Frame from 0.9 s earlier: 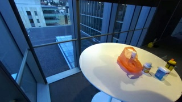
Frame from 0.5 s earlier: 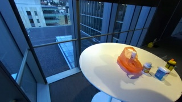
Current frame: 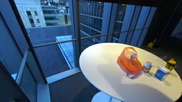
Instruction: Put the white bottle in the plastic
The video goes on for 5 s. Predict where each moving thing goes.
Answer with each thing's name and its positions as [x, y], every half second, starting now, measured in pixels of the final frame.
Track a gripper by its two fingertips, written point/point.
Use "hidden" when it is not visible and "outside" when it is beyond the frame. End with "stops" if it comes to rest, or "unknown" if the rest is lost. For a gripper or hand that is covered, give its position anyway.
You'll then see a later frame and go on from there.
white pill bottle: [147, 67] [147, 67] [147, 67] [147, 67] [147, 67] [147, 67] [147, 68] [147, 66] [146, 59] [144, 53] [139, 51]
gripper: outside [177, 50]/[172, 53] [168, 56]/[161, 60] [163, 60]/[155, 63] [157, 60]/[150, 63] [152, 60]/[146, 64] [150, 62]/[146, 65] [151, 62]/[148, 64] [152, 55]/[149, 56] [148, 48]/[145, 50] [143, 46]/[140, 48]

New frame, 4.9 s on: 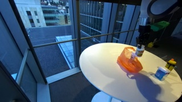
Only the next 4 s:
white pill bottle: [140, 51] [138, 52] [137, 52] [133, 55] [131, 58] [129, 60] stops
gripper: [143, 46]/[140, 48] [142, 47]/[139, 48] [141, 47]/[138, 49] [137, 50]/[134, 52] [133, 53]/[130, 54] [131, 54]/[128, 55] [131, 55]/[128, 56] [133, 50]/[127, 53] [138, 44]/[131, 47]

